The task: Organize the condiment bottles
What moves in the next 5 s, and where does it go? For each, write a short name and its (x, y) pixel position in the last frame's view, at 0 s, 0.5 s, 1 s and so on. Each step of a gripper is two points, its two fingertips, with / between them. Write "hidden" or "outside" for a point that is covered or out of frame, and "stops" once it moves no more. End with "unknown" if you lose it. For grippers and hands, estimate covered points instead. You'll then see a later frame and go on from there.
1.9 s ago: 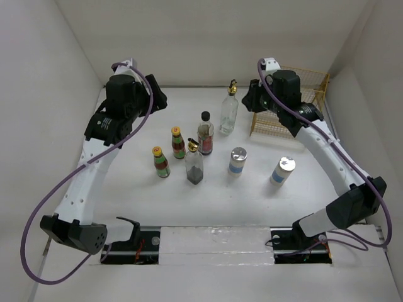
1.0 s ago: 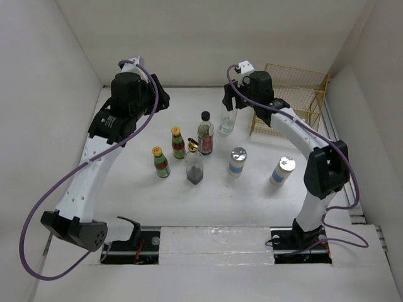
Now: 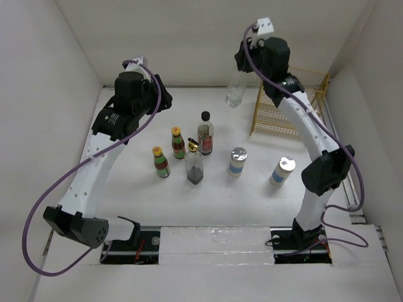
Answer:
empty glass bottle with gold pourer: (238, 81) (292, 46) (292, 58) (291, 59) (274, 80) stops
robot's left gripper: (159, 100)/(171, 97) (154, 102)/(166, 97) (155, 103)/(167, 97) (158, 104)/(169, 99) (157, 101)/(169, 96) (156, 101)/(168, 96) (154, 102)/(167, 96) (151, 101)/(164, 95) (147, 95)/(160, 88) (149, 97)/(162, 91) (150, 98)/(163, 92)
robot's right gripper: (237, 54)/(246, 52) (309, 1)/(319, 4) (307, 23)/(315, 26) (306, 23)/(315, 27) (279, 57)/(286, 59) (279, 61)/(286, 63) (280, 53)/(295, 58) (283, 51)/(286, 52) (214, 147)/(225, 132) (186, 155)/(196, 138) (181, 149)/(187, 141)

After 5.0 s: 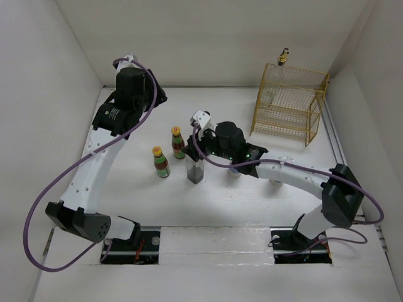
gold-pourer bottle with dark contents: (195, 164) (211, 129) (253, 91) (300, 75) (311, 59) (309, 63) (301, 74) (292, 87) stops
robot's left gripper: (150, 98)/(163, 92) (151, 98)/(165, 91) (165, 91)/(179, 88) (165, 93)/(180, 90) (166, 93)/(180, 91) (167, 94)/(181, 92) (167, 94)/(180, 92) (166, 97)/(180, 94) (162, 97)/(176, 95) stops
robot's right gripper: (181, 149)/(187, 141) (184, 126)/(190, 120) (282, 34)/(292, 34) (312, 39)/(320, 42) (325, 21)/(333, 24) (323, 20)/(332, 21) (304, 45)/(312, 46) (292, 63)/(299, 63) (296, 50)/(315, 52) (223, 107)/(234, 102) (197, 123)/(210, 114)

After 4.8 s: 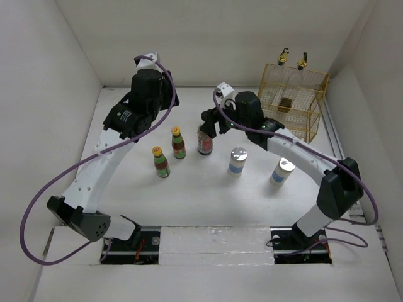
black-capped bottle with red label: (205, 135) (205, 135) (220, 106) (273, 77) (324, 69) (327, 68) (320, 78) (312, 90) (310, 93) hidden (310, 93)
robot's left gripper: (161, 95)/(175, 93) (161, 95)/(175, 93) (161, 95)/(175, 93) (163, 96)/(177, 93) (163, 96)/(177, 93) (164, 96)/(178, 93) (164, 96)/(178, 93) (164, 96)/(178, 94) (164, 97)/(178, 95) (170, 96)/(174, 95) (180, 103)/(192, 101)
robot's right gripper: (200, 128)/(213, 119) (197, 124)/(205, 118) (197, 116)/(204, 112) (307, 31)/(316, 32) (345, 41)/(353, 45) (346, 35)/(354, 38) (329, 52)/(337, 55) (317, 69)/(325, 71) (309, 69)/(326, 73) (268, 85)/(274, 85) (229, 159)/(249, 151)

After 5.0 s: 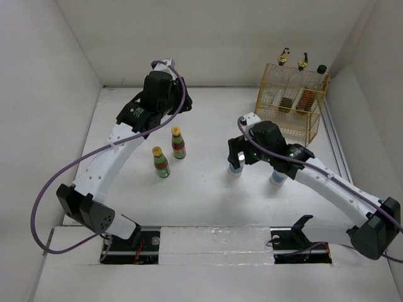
silver-lidded shaker with blue label: (237, 162) (239, 154) (261, 105) (275, 86) (271, 98) (269, 103) stops
silver-lidded shaker with blue label: (282, 171) (282, 171) (282, 171) (282, 171) (282, 171) (282, 171) (282, 171) (282, 171) (285, 144) (299, 97) (294, 101)
robot's left gripper: (179, 102)/(191, 100) (182, 103)/(194, 102) (187, 105)/(198, 103) (187, 106)/(198, 105) stops
robot's right gripper: (229, 158)/(249, 150) (232, 158)/(245, 153) (265, 80)/(281, 81) (273, 81)/(287, 82) (269, 90)/(282, 91) (261, 92)/(280, 92) (276, 129)/(299, 132) (276, 161)/(299, 166) (281, 143)/(297, 146) (299, 87)/(314, 92) (295, 88)/(309, 92)

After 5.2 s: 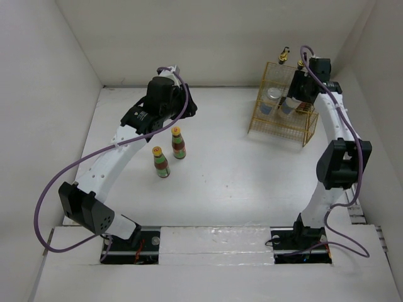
yellow-capped sauce bottle: (178, 143) (178, 143) (178, 143) (178, 143) (181, 142) (218, 126) (288, 97) (277, 107) (272, 108) (268, 114) (268, 113)
robot's left gripper: (185, 108)/(196, 107) (185, 108)/(196, 107) (178, 85)/(185, 84) (143, 83)/(158, 77) (144, 87)/(159, 81) (161, 93)/(176, 89) (176, 96)/(190, 93) stops
robot's right gripper: (291, 95)/(304, 99) (283, 97)/(302, 101) (233, 91)/(237, 90) (175, 143)/(186, 129) (172, 138)/(177, 132) (217, 106)/(226, 101) (289, 86)/(300, 86) (272, 93)/(282, 93) (268, 91)/(278, 90) (263, 105)/(273, 105) (261, 98)/(282, 98)

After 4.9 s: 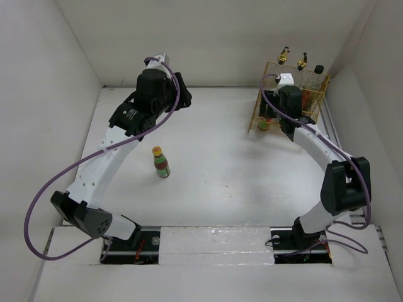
yellow-capped sauce bottle: (161, 162) (161, 162) (161, 162) (161, 164) (196, 135) (285, 96) (294, 107) (298, 116) (296, 120) stops
robot's left gripper: (176, 98)/(191, 95) (167, 91)/(184, 87) (137, 75)/(159, 64) (131, 80)/(153, 69) (142, 90)/(163, 81) (181, 95)/(202, 92) (192, 100)/(213, 99) (192, 106)/(214, 106) (192, 107)/(214, 106) (189, 104)/(212, 103) (161, 96)/(186, 91)
robot's right gripper: (261, 106)/(277, 105) (231, 102)/(238, 98) (166, 156)/(175, 138) (150, 163)/(156, 147) (168, 145)/(172, 140) (289, 73)/(298, 71) (302, 89)/(310, 90) (304, 89)/(312, 90) (294, 106)/(307, 107) (295, 87)/(319, 90) (286, 100)/(313, 97)

